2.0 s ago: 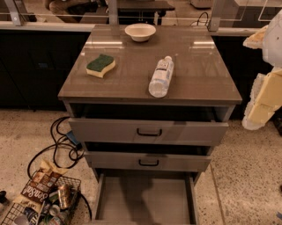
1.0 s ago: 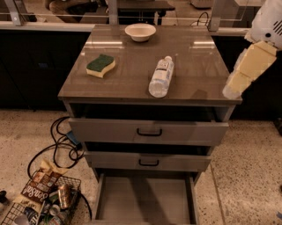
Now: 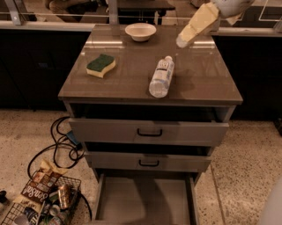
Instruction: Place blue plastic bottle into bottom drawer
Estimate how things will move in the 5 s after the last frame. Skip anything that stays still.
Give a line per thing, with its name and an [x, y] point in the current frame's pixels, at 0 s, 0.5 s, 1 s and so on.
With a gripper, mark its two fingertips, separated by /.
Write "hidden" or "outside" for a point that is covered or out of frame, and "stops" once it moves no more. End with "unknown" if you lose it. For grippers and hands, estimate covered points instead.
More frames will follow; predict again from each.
clear blue plastic bottle: [162, 77] [162, 77] [162, 77] [162, 77] [162, 77] [162, 77] [162, 77] [164, 77] [171, 76] stops
robot gripper with yellow fingers: [180, 44]/[232, 23] [178, 44]/[233, 25] [176, 45]/[233, 27] [160, 53]/[220, 36] [149, 58]/[207, 44] [146, 65]/[202, 55] [144, 71]/[198, 66] [148, 78]/[196, 75] [157, 86]/[185, 83] [158, 86]/[183, 82] [158, 86]/[182, 82]

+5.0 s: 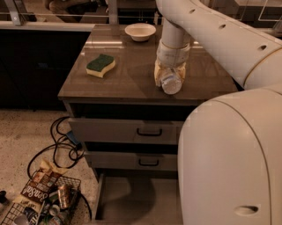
clear blue plastic bottle: [169, 76] [169, 76] [169, 76] [172, 80] [172, 82] [178, 79] [187, 78] [198, 92] [214, 115] [203, 132] [197, 140]
robot gripper with yellow fingers: [158, 86]/[182, 82] [158, 86]/[182, 82] [158, 86]/[182, 82] [160, 91]/[185, 87] [161, 93]/[186, 90] [167, 91]/[193, 87] [175, 90]/[204, 87] [185, 104]/[216, 101] [200, 128]/[234, 124] [190, 147]/[223, 139] [186, 155]/[218, 144]

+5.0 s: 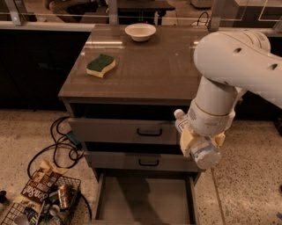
clear blue plastic bottle: [197, 140] [197, 148] [197, 171] [186, 195] [177, 197] [168, 195] [149, 192] [137, 194] [132, 194] [130, 194] [131, 191]
robot gripper with yellow fingers: [186, 155]/[218, 144] [187, 165]/[217, 152] [189, 192]/[213, 173] [183, 219]/[202, 197] [178, 222]/[194, 200] [170, 218]/[184, 198] [154, 212]/[165, 194] [143, 213]/[152, 196] [138, 212]/[147, 196] [135, 211]/[144, 195] [135, 207]/[144, 192]

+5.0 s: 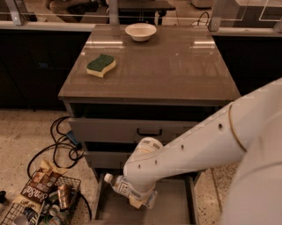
clear blue plastic bottle: [131, 191] [136, 192] [142, 192] [142, 197] [141, 202] [141, 202] [139, 203] [139, 206] [138, 208] stops
robot gripper with yellow fingers: [135, 207]/[144, 192] [141, 205]/[148, 191] [146, 204]/[152, 190] [146, 208]/[152, 195] [147, 215]/[153, 202] [146, 215]/[152, 202] [145, 215]/[151, 203] [145, 217]/[151, 205] [144, 219]/[150, 207] stops

